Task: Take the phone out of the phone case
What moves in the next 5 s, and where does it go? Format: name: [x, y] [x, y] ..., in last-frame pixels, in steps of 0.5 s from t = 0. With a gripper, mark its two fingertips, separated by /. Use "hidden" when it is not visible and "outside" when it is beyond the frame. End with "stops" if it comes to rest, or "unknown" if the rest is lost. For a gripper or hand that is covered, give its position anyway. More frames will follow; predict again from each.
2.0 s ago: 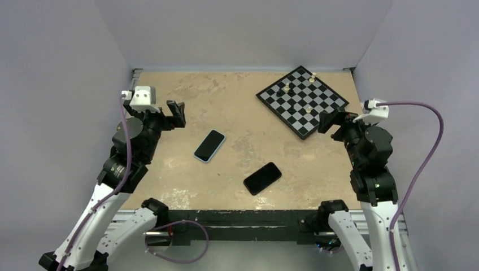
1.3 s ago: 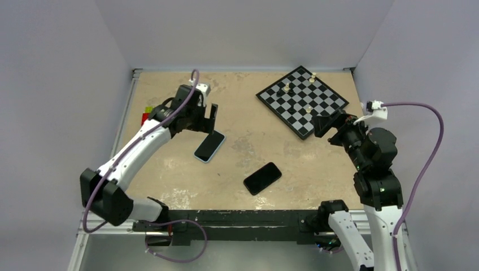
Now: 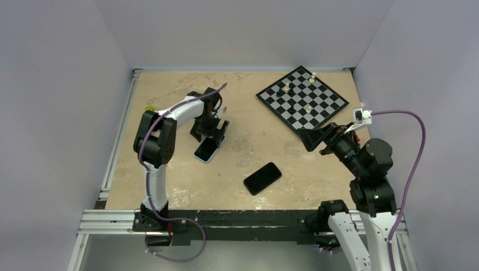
black smartphone: [210, 146] [210, 146] [212, 147] [216, 138] [224, 133] [227, 134] [227, 138] [237, 147] [227, 170] [225, 174] [224, 172]
light blue phone case: [210, 147] [210, 147] [212, 148] [217, 138] [225, 133] [228, 134] [228, 138] [237, 147] [227, 170] [225, 174] [224, 172]
robot's left gripper: [201, 141]/[219, 147] [203, 143]/[220, 149] [207, 145]/[221, 151] [215, 138]/[230, 141] [221, 137]/[233, 131] [225, 138]/[234, 128] [214, 142]/[226, 131] [196, 134]/[213, 135] [225, 151]/[232, 157] [233, 164]/[235, 168] [235, 167]/[236, 168]
robot's right gripper: [298, 128]/[314, 127] [299, 129]/[315, 128] [297, 129]/[312, 131] [265, 140]/[282, 141] [224, 148]/[242, 145] [223, 148]/[233, 147] [229, 148]/[231, 148] [246, 152]/[247, 151] [237, 174]/[238, 173] stops

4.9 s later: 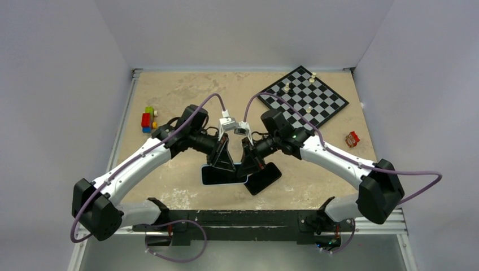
black smartphone: [225, 174] [215, 157] [223, 144] [225, 135] [227, 142] [233, 140] [236, 138] [236, 139] [238, 140] [240, 138] [242, 137]
light blue phone case: [225, 174] [215, 157] [223, 144] [225, 135] [227, 142] [233, 140] [236, 138] [236, 139] [238, 140] [240, 138] [242, 137]
robot's left gripper: [235, 167]/[236, 169] [223, 147]/[225, 147] [225, 126]/[226, 126] [226, 123]/[227, 123] [226, 140]/[230, 141] [219, 145]/[224, 148] [224, 150]/[225, 150] [225, 151]/[225, 152] [227, 153]/[227, 153] [229, 151]/[229, 152] [230, 149]/[230, 150]
robot's right gripper: [237, 174]/[237, 173] [239, 163]/[242, 152] [228, 147]/[232, 145] [224, 140]/[224, 140] [227, 152]/[228, 152] [231, 144]/[232, 144] [234, 143]/[234, 143] [237, 135]/[239, 133] [238, 122]/[239, 120] [238, 131]/[238, 128] [245, 129]/[244, 128]

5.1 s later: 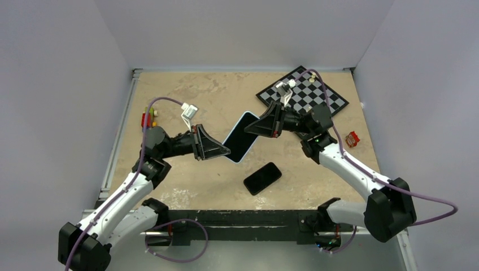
black smartphone: [242, 137] [245, 136] [248, 139] [248, 138] [250, 138] [252, 132] [254, 128] [251, 123] [245, 122] [244, 123] [249, 122]
light blue phone case: [242, 137] [245, 136] [248, 139] [248, 138] [250, 138] [252, 132] [254, 128] [251, 123] [245, 122] [244, 123] [249, 122]
robot's left gripper: [230, 149]/[230, 150] [219, 150]/[222, 156] [225, 153]/[226, 158] [229, 153]/[229, 156] [231, 156]/[231, 157] [236, 149]/[236, 150] [236, 144]/[237, 146] [240, 140]/[242, 140] [231, 132]/[232, 132] [226, 132]/[227, 132] [208, 145]/[216, 144]
robot's right gripper: [245, 129]/[244, 128] [249, 127]/[249, 126] [252, 130]/[252, 129] [251, 128]/[251, 128] [253, 129]/[252, 128] [255, 121]/[254, 121] [256, 116]/[255, 115] [251, 106]/[251, 105] [251, 106]/[250, 107] [247, 107]/[247, 108] [256, 106]/[255, 106]

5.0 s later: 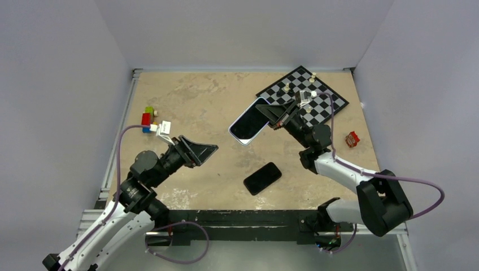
robot's left gripper: [209, 146]/[217, 145] [235, 146]/[238, 148] [240, 144]/[242, 144] [242, 144]/[242, 145] [240, 143]/[241, 145] [241, 139]/[242, 142] [235, 139]/[236, 139] [224, 155]/[227, 158] [229, 150]/[231, 152] [230, 143]/[233, 144] [232, 141]/[235, 142]
robot's right gripper: [256, 105]/[255, 106] [253, 105]/[252, 105] [250, 106]/[249, 107] [249, 106]/[249, 107] [246, 109]/[245, 111] [249, 107]/[248, 109] stops

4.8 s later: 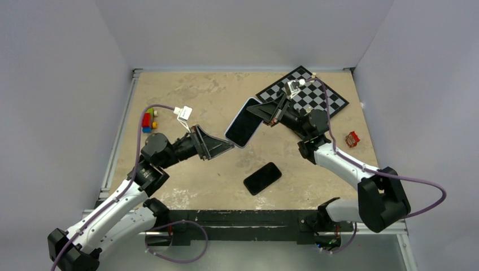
black smartphone: [244, 122] [244, 122] [245, 121] [245, 121] [243, 121] [245, 124] [241, 122] [226, 115] [219, 111] [219, 110] [224, 117]
light blue phone case: [244, 122] [244, 122] [245, 121] [245, 121] [243, 121] [245, 124] [241, 121] [226, 115] [219, 111] [219, 110] [242, 102]
robot's left gripper: [230, 142]/[233, 143] [229, 143]/[231, 145] [233, 142]/[236, 143] [234, 141]/[236, 142] [233, 139]/[235, 138] [235, 137]/[237, 138] [242, 139]/[242, 139] [228, 129]/[229, 129] [223, 122]/[223, 122] [225, 122]/[225, 122] [227, 124]/[226, 124]
robot's right gripper: [247, 108]/[247, 108] [247, 107]/[247, 108] [248, 107]/[247, 107] [248, 106]/[247, 107] [246, 108]/[246, 109] [244, 111]/[244, 111] [240, 112]/[240, 112] [244, 120]/[245, 120] [234, 130]/[234, 130] [228, 129]/[227, 128] [230, 113]/[231, 113]

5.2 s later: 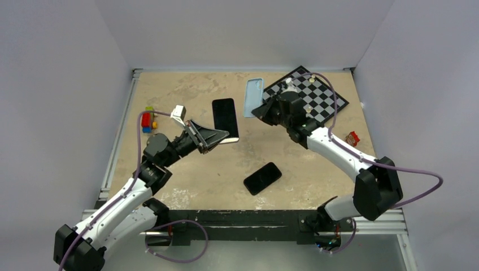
black smartphone: [225, 121] [215, 119] [220, 101] [231, 84] [231, 88] [230, 93] [230, 97] stops
light blue phone case: [254, 98] [277, 103] [282, 116] [283, 117] [264, 136] [244, 155] [225, 174] [210, 184] [199, 188] [193, 189] [193, 189]
robot's left gripper: [228, 133]/[228, 132] [216, 133]/[217, 132] [224, 109]/[224, 108] [232, 92]/[233, 91] [231, 101]/[232, 100] [214, 109]/[227, 99] [197, 105]/[215, 98] [188, 102]/[207, 96] [189, 101]/[207, 96] [194, 102]/[210, 97] [196, 102]/[212, 96]
robot's right gripper: [253, 112]/[254, 113] [280, 117]/[281, 117] [282, 132]/[283, 132] [283, 132]/[284, 133] [285, 132]/[287, 132] [283, 137]/[285, 137] [243, 179]/[245, 179] [202, 194]/[204, 193] [218, 187]/[235, 184] [260, 174]/[274, 190] [262, 161]/[275, 178]

